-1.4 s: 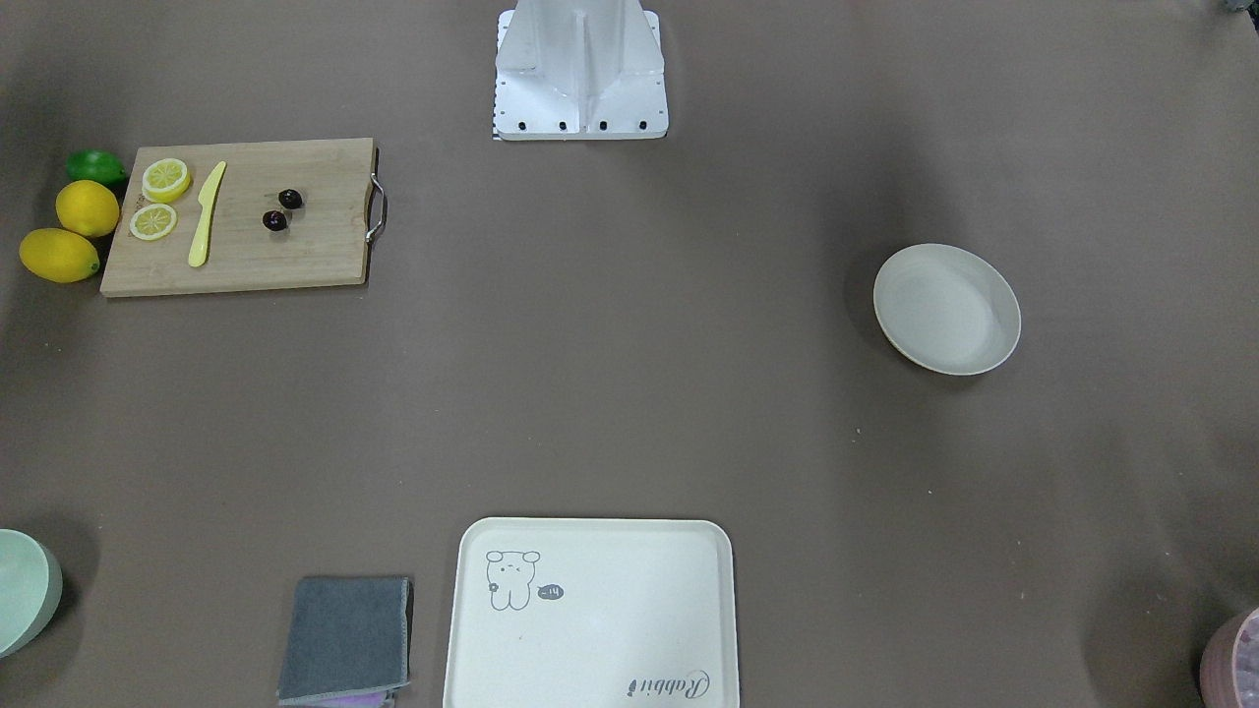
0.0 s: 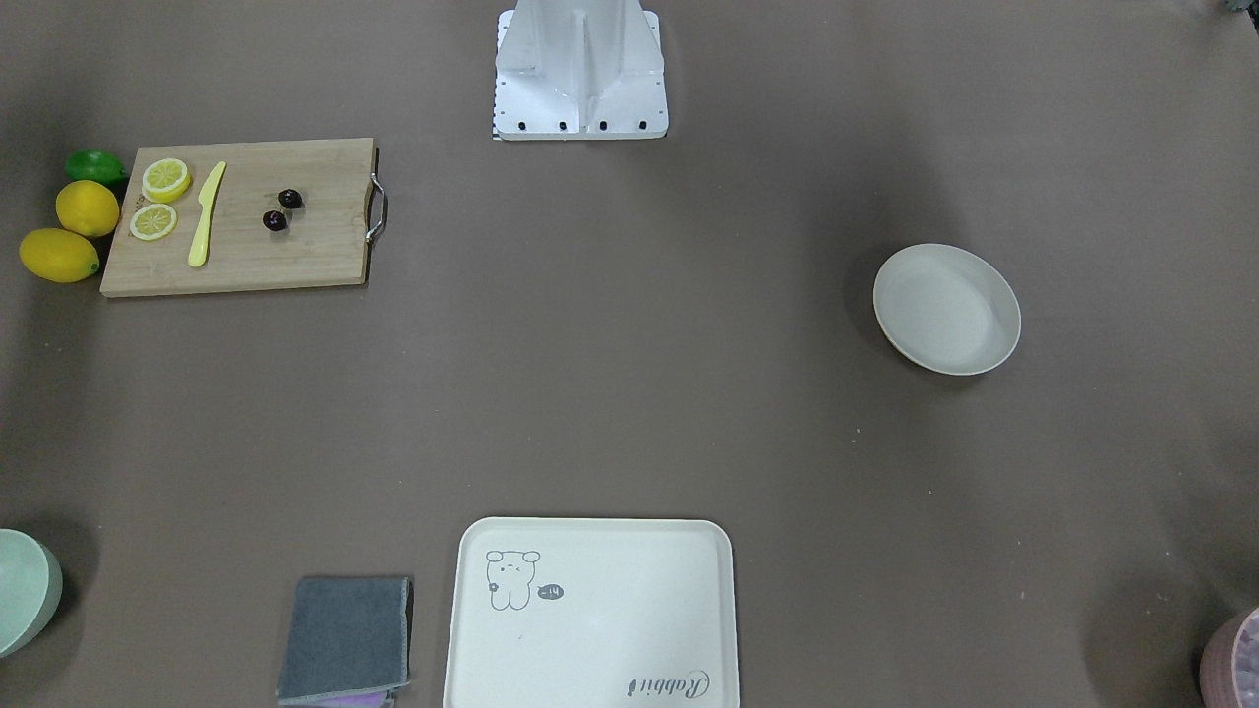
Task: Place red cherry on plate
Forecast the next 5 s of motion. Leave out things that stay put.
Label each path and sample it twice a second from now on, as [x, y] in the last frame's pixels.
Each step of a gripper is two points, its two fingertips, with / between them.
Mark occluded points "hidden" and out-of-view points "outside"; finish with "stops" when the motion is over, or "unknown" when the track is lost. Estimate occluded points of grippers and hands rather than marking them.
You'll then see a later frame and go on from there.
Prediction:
round cream plate: [946, 309] [946, 309] [946, 309] [946, 309] [946, 309] [921, 305] [895, 301] [818, 301] [655, 307] [577, 310] [569, 313]
robot's left gripper: outside outside outside/[1257, 237] [1183, 302]/[1120, 271] [1073, 324]/[1024, 303] [1016, 324]/[990, 314] [992, 317]/[990, 316] [889, 316]/[887, 315] [719, 322]/[717, 321] [644, 312]/[642, 311] [677, 310]/[641, 301]

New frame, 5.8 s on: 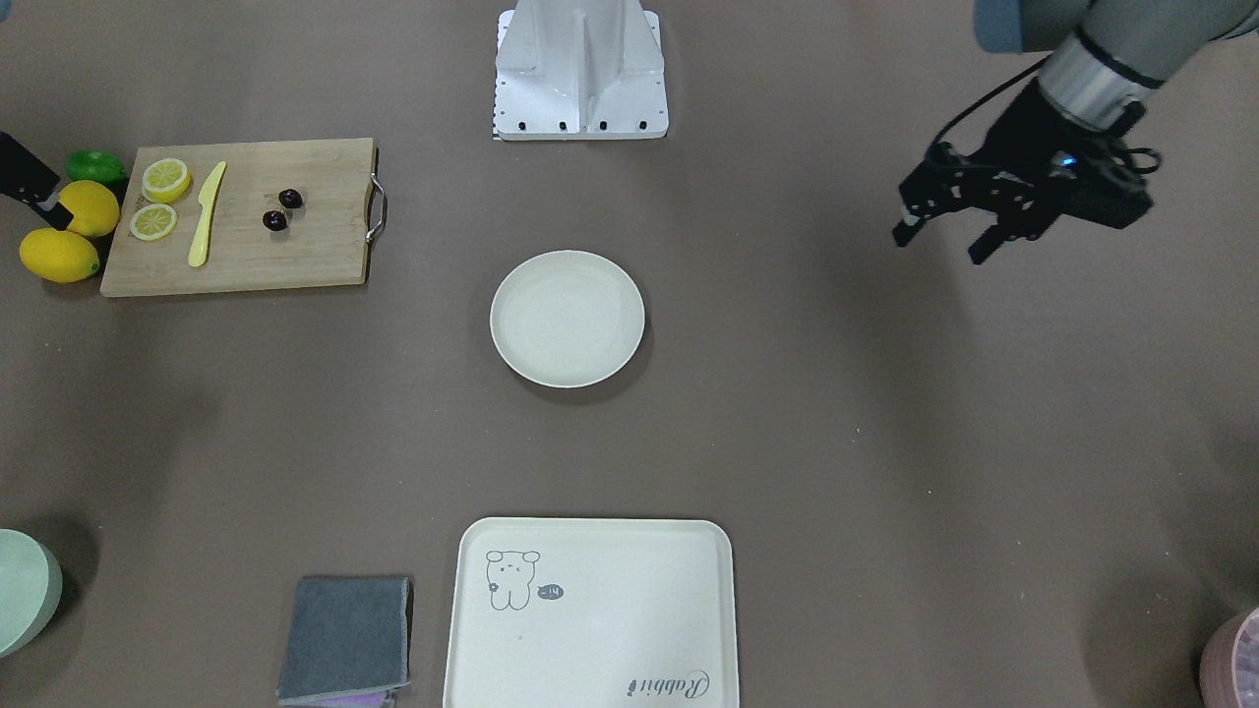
pair of dark red cherries: [281, 210] [281, 210] [281, 210] [281, 210] [281, 210] [281, 210] [291, 214] [310, 222] [351, 237] [470, 275] [589, 314]
robot's left gripper: [954, 261]/[884, 244] outside/[1231, 246] outside outside outside outside outside outside outside outside outside
robot's right gripper: [65, 223]/outside [191, 204]/[125, 200] [263, 212]/[198, 206] [296, 228]/[242, 224] [293, 223]/[249, 222] [295, 220]/[260, 220] [285, 223]/[267, 223] [289, 230]/[271, 230] [391, 244]/[372, 244] [531, 283]/[512, 280] [591, 309]/[562, 302]

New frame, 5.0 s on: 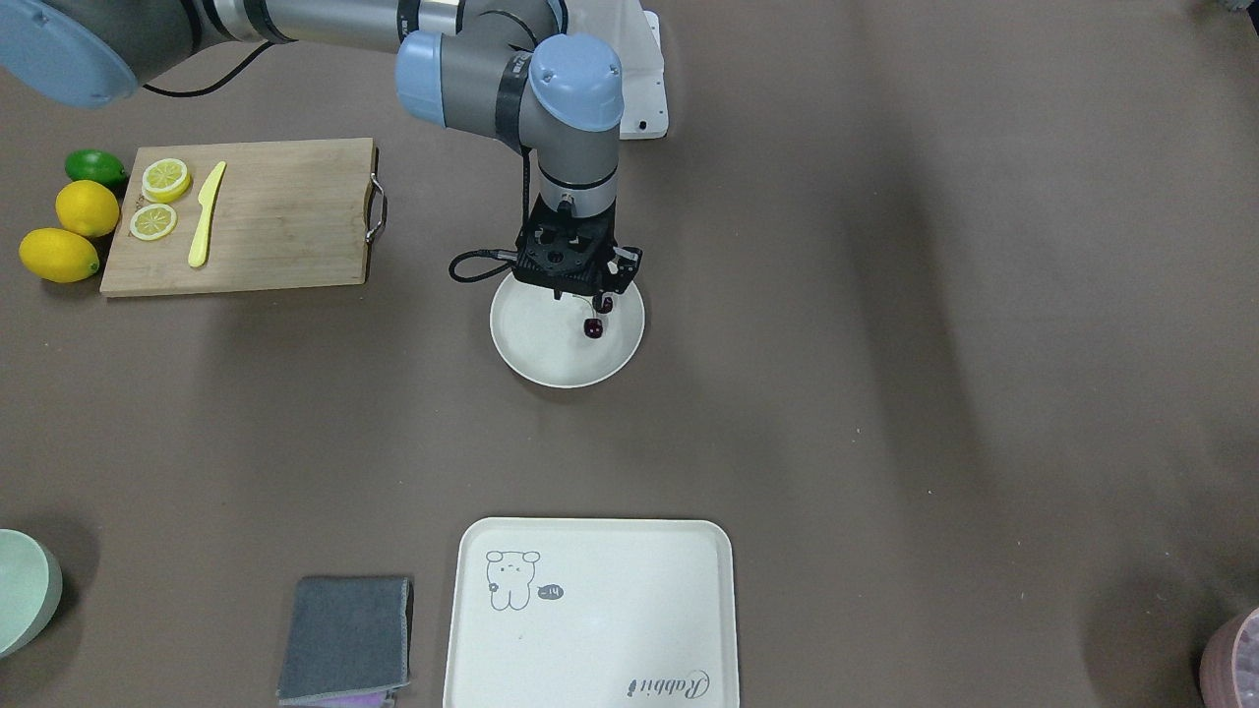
robot's right gripper: [594, 309]/[560, 302] [597, 306]/[528, 292] [470, 308]/[395, 299] [227, 326]/[132, 327] outside outside outside outside stops

